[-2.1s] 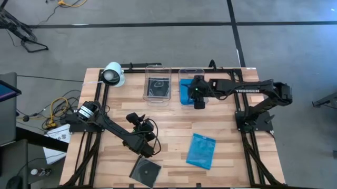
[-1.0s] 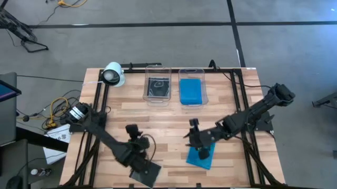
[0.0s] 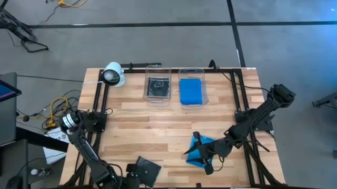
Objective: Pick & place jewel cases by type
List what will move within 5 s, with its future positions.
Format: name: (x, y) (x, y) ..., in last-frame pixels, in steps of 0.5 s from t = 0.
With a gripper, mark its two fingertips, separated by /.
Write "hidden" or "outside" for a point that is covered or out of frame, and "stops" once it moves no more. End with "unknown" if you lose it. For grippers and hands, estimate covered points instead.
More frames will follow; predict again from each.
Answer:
black CD jewel case: (145, 172) (145, 172) (147, 170) (153, 160) (160, 148) (163, 136) stops
robot's left gripper: (141, 186)/outside outside (139, 185)/outside (147, 174)/(146, 179) (158, 160)/(157, 164) (160, 150)/(160, 154) (147, 130)/(148, 134) (148, 130)/(149, 133) (146, 131)/(148, 134) (148, 131)/(152, 134) (149, 130)/(153, 132)
robot's right gripper: (186, 160)/(184, 154) (190, 167)/(188, 161) (189, 167)/(187, 161) (189, 167)/(187, 161) (190, 166)/(188, 160) (184, 158)/(183, 152) (176, 144)/(177, 139) (179, 143)/(179, 138) (179, 144)/(180, 139) (177, 144)/(177, 140) (176, 143)/(176, 139)

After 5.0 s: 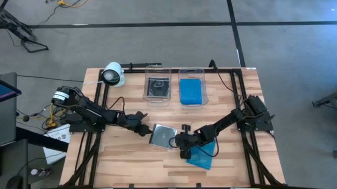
black CD jewel case: (163, 136) (164, 136) (164, 137) (162, 138) (162, 138) (163, 139) (164, 140) (164, 140) (164, 142) hidden (124, 125)
robot's left gripper: (149, 130)/(153, 132) (153, 132)/(157, 134) (153, 135)/(157, 138) (147, 133)/(152, 136) (152, 138)/(157, 140) (155, 137)/(159, 140) (155, 137)/(158, 141) (155, 138)/(157, 142) (154, 141)/(156, 146) (160, 134)/(162, 139) (142, 130)/(145, 136)

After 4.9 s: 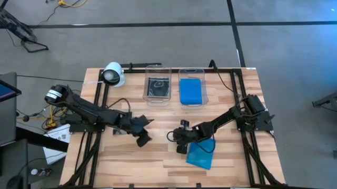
black CD jewel case: (124, 125) (124, 125) (124, 125) (124, 125) (132, 131) (140, 137) (145, 141) (145, 141) (146, 141) (154, 139) (164, 136)
robot's left gripper: (150, 134)/(152, 139) (118, 116)/(124, 122) (114, 112)/(118, 116) (112, 110)/(115, 112) (116, 113)/(119, 115) (137, 121)/(138, 125) (136, 124)/(137, 128) (134, 136)/(134, 140) (136, 137)/(135, 141) (149, 132)/(149, 136) (149, 134)/(149, 138)
robot's right gripper: (174, 139)/(174, 135) (173, 140)/(174, 135) (173, 140)/(174, 136) (173, 140)/(174, 136) (173, 140)/(174, 136) (173, 140)/(174, 136) (173, 140)/(174, 136) (173, 144)/(173, 140) (171, 147)/(171, 142) (171, 148)/(171, 144) (174, 142)/(174, 137)

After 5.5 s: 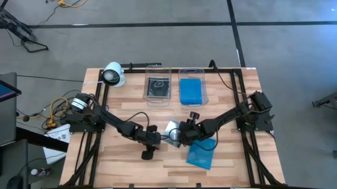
black CD jewel case: (174, 133) (175, 133) (174, 134) (172, 135) (169, 137) stops
robot's left gripper: (160, 145)/(159, 149) (163, 143)/(163, 148) (163, 143)/(163, 148) (156, 149)/(157, 153) (140, 142)/(141, 146) (140, 139)/(143, 145) (147, 135)/(151, 142) (151, 136)/(156, 140) (153, 136)/(158, 138) (154, 133)/(160, 134) (156, 137)/(161, 137)
robot's right gripper: (183, 128)/(184, 124) (188, 124)/(189, 121) (188, 127)/(189, 124) (187, 134)/(188, 131) (184, 144)/(184, 141) (183, 146)/(183, 144) (184, 144)/(184, 142) (185, 141)/(185, 139) (183, 140)/(183, 138) (182, 140)/(182, 138) (181, 140)/(181, 137)

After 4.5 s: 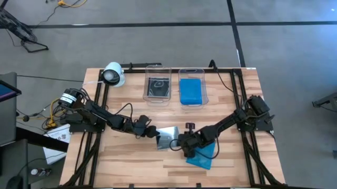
robot's left gripper: (154, 133)/(160, 134) (156, 137)/(161, 137) (160, 138)/(165, 139) (160, 140)/(164, 143) (163, 147)/(165, 149) (161, 141)/(163, 144) (160, 139)/(163, 142) (161, 136)/(165, 138) stops

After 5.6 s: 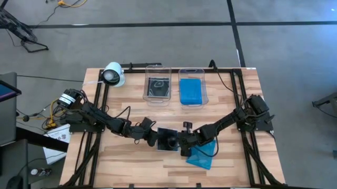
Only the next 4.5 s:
black CD jewel case: (168, 140) (168, 138) (168, 137) (169, 135) (169, 132) (164, 114) (157, 90) (156, 83) (157, 83) (158, 85)
robot's left gripper: (162, 135)/(163, 136) (161, 133)/(162, 134) (161, 132)/(162, 133) (162, 132)/(162, 133) (163, 130)/(163, 130) (158, 114)/(158, 115) (149, 90)/(150, 90) (143, 75)/(143, 75) (151, 78)/(152, 78) (153, 80)/(153, 80)
robot's right gripper: (178, 140)/(178, 137) (177, 140)/(177, 137) (178, 136)/(178, 133) (186, 132)/(186, 129) (190, 129)/(191, 127) (190, 130)/(190, 127) (190, 129)/(190, 127) (191, 126)/(192, 123) (191, 124)/(192, 122) (193, 124)/(194, 121)

